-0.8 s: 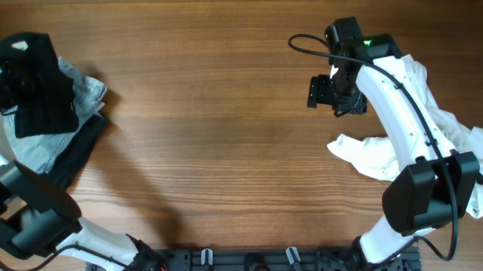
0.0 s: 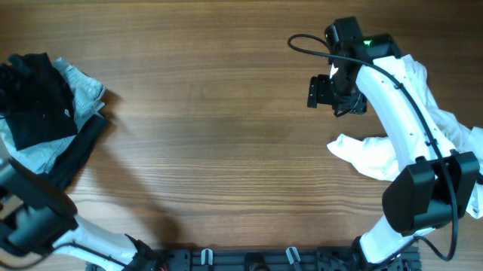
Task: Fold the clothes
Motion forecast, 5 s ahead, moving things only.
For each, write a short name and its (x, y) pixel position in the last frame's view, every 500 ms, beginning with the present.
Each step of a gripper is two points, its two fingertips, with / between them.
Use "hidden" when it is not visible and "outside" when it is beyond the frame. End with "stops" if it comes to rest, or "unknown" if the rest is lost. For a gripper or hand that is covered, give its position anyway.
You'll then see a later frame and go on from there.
robot's left gripper: (10, 86)/(35, 62) (33, 98)/(53, 74) (139, 85)/(174, 79) (121, 126)/(161, 118) (105, 152)/(152, 148) (104, 153)/(152, 150) (104, 153)/(152, 150) (104, 153)/(152, 150) (104, 153)/(152, 150) (104, 164)/(151, 160) (117, 140)/(159, 141)
robot's right gripper: (316, 102)/(347, 107) (314, 102)/(349, 107) (306, 78)/(342, 81) (323, 85)/(362, 88) (340, 124)/(382, 127) (335, 125)/(375, 128) (343, 140)/(386, 139) stops

